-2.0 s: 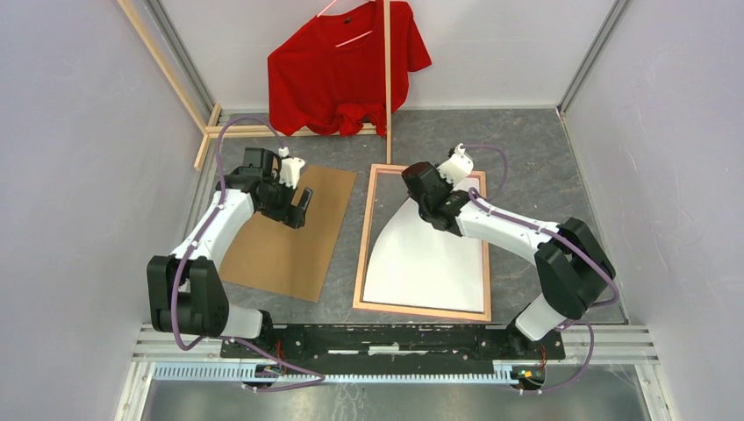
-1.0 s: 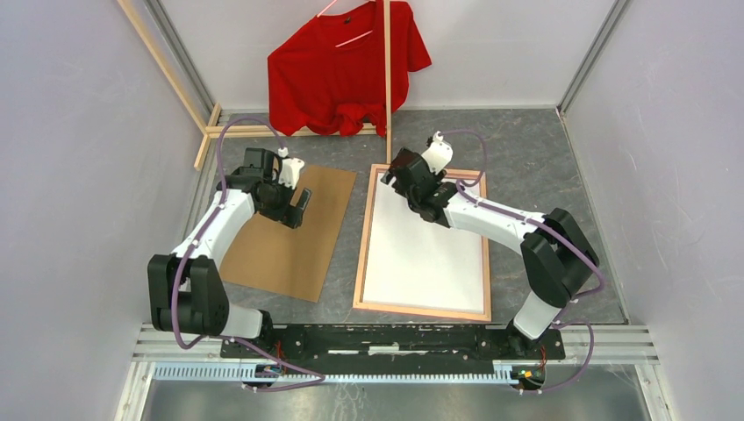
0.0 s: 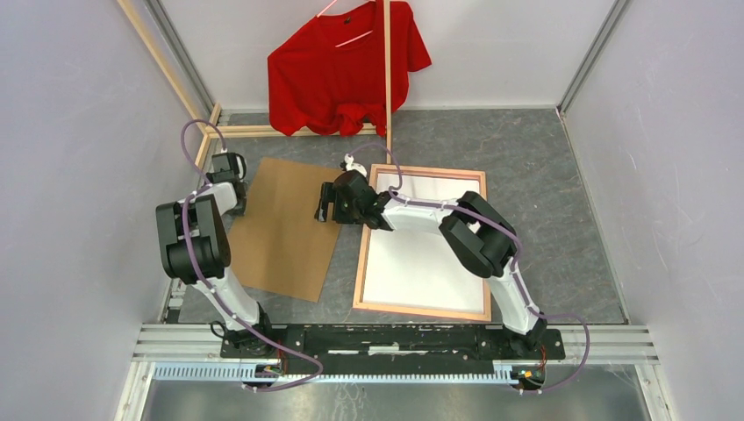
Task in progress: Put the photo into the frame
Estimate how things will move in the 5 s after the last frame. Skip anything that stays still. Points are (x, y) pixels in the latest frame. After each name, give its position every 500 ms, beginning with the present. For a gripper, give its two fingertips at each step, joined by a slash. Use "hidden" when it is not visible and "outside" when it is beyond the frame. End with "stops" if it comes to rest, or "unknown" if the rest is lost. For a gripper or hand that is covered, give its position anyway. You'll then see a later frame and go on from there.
brown backing board: (288, 228) (288, 228) (288, 228) (288, 228) (290, 225) (289, 222) (286, 221) (285, 222) (298, 225) (331, 206) (341, 206)
robot's left gripper: (207, 209)/(229, 212) (220, 208)/(238, 211) (221, 207)/(238, 210) (224, 208)/(239, 210) (230, 207)/(242, 210) (230, 209)/(240, 212) (228, 212)/(236, 214) (240, 210)/(248, 213) (236, 211)/(261, 220) (266, 217)/(285, 244) (283, 246)/(292, 282)
robot's right gripper: (317, 215)/(342, 216) (319, 212)/(344, 215) (330, 219)/(356, 220) (331, 218)/(357, 220) (324, 202)/(348, 210) (324, 192)/(343, 204) (314, 180)/(327, 192) (297, 200)/(305, 209) (328, 215)/(328, 215) (356, 198)/(356, 198) (371, 204)/(371, 204)

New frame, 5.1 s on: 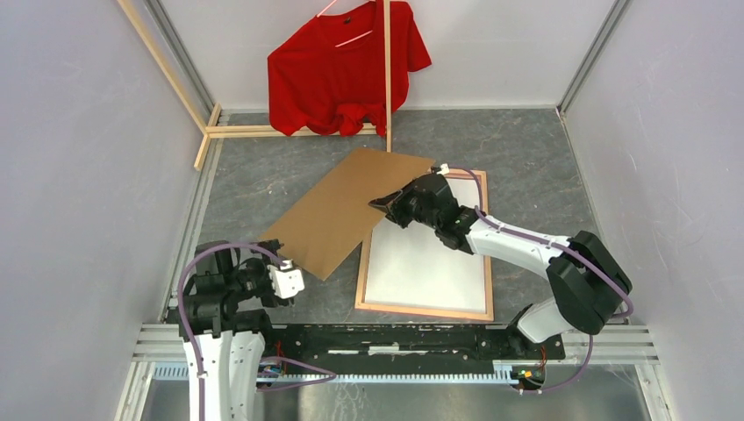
brown backing board: (343, 207) (342, 207) (336, 198) (335, 192) (336, 191) (337, 191) (330, 182) (322, 170) (313, 157) (303, 127) (368, 145)
robot's left gripper: (284, 245)/(293, 280) (284, 230)/(291, 252) (283, 224)/(283, 224) (280, 215)/(280, 215) (280, 216)/(280, 216) (280, 216)/(280, 216) (280, 216)/(280, 216) (264, 184)/(281, 213) (230, 144)/(266, 170) (168, 85)/(224, 98) (182, 96)/(230, 101)
robot's right gripper: (372, 203)/(372, 203) (370, 204)/(370, 204) (363, 199)/(371, 215) (384, 204)/(403, 184) (381, 230)/(382, 190) (366, 217)/(362, 189) (355, 200)/(353, 191) (354, 186)/(354, 186) (355, 169)/(355, 169) (361, 151)/(361, 151) (396, 138)/(396, 138)

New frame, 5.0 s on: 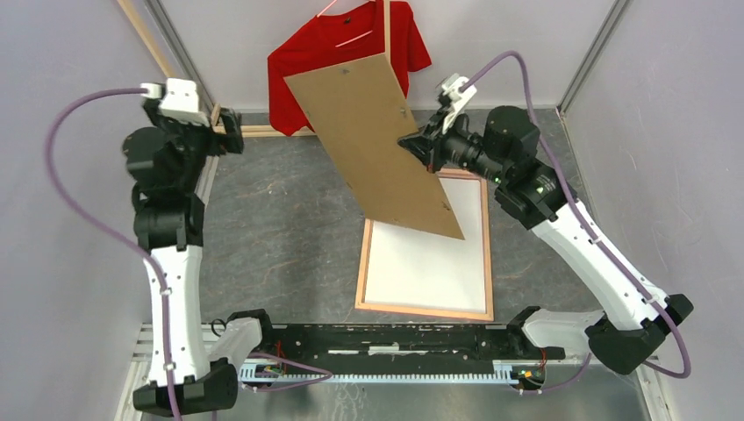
brown backing board: (374, 147) (394, 180) (428, 211) (436, 231) (436, 235) (432, 235) (431, 232) stops
robot's left gripper: (193, 106)/(238, 112) (257, 182)/(287, 193) (299, 198)/(322, 214) (319, 207)/(338, 224) (329, 208)/(346, 228) (335, 216)/(352, 237) (336, 220)/(352, 242) (337, 220)/(352, 243) (337, 222)/(353, 244) stops
robot's right gripper: (400, 137)/(400, 137) (423, 150)/(423, 150) (465, 184)/(465, 184) (472, 200)/(472, 200) (471, 205)/(471, 205) (469, 204)/(469, 204) (469, 203)/(469, 203) (467, 206)/(467, 206) (463, 205)/(463, 205) (463, 201)/(463, 201) (462, 207)/(462, 207)

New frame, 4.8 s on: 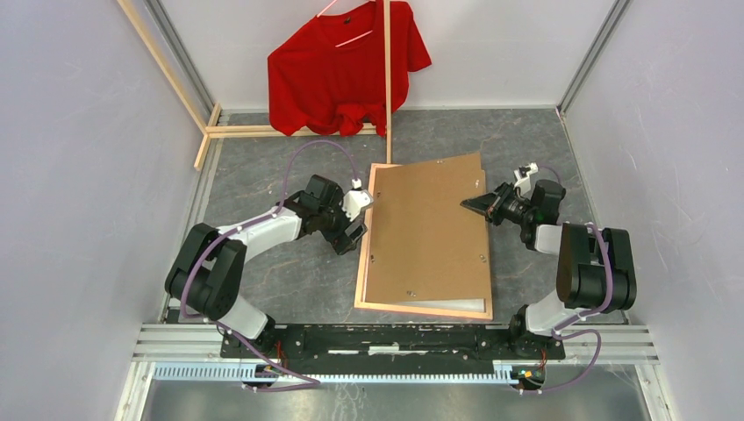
robot's left gripper: (340, 223)/(355, 246) (341, 225)/(355, 249) (338, 226)/(352, 250) (336, 223)/(351, 247) (335, 222)/(350, 246) (341, 222)/(354, 245) (342, 226)/(352, 242) (347, 232)/(355, 244) stops
robot's right gripper: (463, 203)/(463, 203) (459, 209)/(459, 209) (449, 211)/(457, 219) (450, 210)/(475, 217) (451, 202)/(477, 207) (413, 208)/(429, 208) (396, 249)/(407, 246) (369, 259)/(380, 254) (361, 259)/(372, 253) (358, 260)/(367, 255) (356, 263)/(365, 258)

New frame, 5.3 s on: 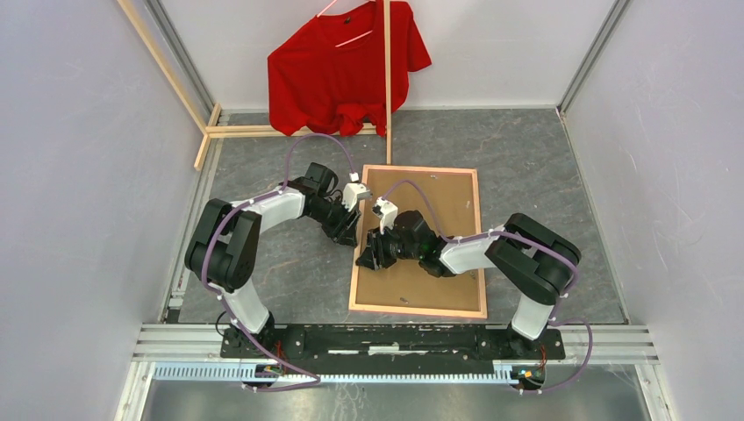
robot's left gripper: (350, 237)/(356, 245) (350, 237)/(356, 244) (350, 236)/(356, 244) (343, 213)/(351, 218) (353, 209)/(360, 212) stops
robot's right gripper: (356, 263)/(364, 258) (356, 262)/(362, 259) (355, 263)/(361, 260) (375, 224)/(388, 220) (368, 194)/(383, 192) (366, 195)/(376, 194) stops

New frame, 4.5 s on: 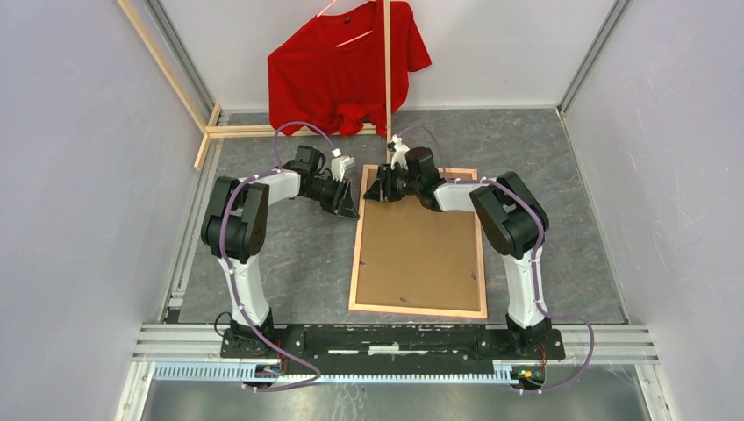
robot's left gripper: (354, 215)/(359, 217) (354, 215)/(359, 217) (354, 215)/(359, 217) (354, 216)/(358, 218) (353, 211)/(355, 212) (354, 210)/(354, 210) (354, 210)/(354, 210) (354, 210)/(354, 210) (354, 210)/(354, 210) (354, 210)/(354, 210) (344, 226)/(346, 227)
robot's right gripper: (365, 196)/(374, 195) (364, 197)/(372, 195) (363, 197)/(369, 196) (362, 197)/(367, 196) (363, 197)/(369, 194) (360, 197)/(365, 194) (360, 198)/(365, 195) (359, 198)/(364, 196) (358, 198)/(362, 196) (356, 199)/(360, 196) (395, 172)/(417, 170)

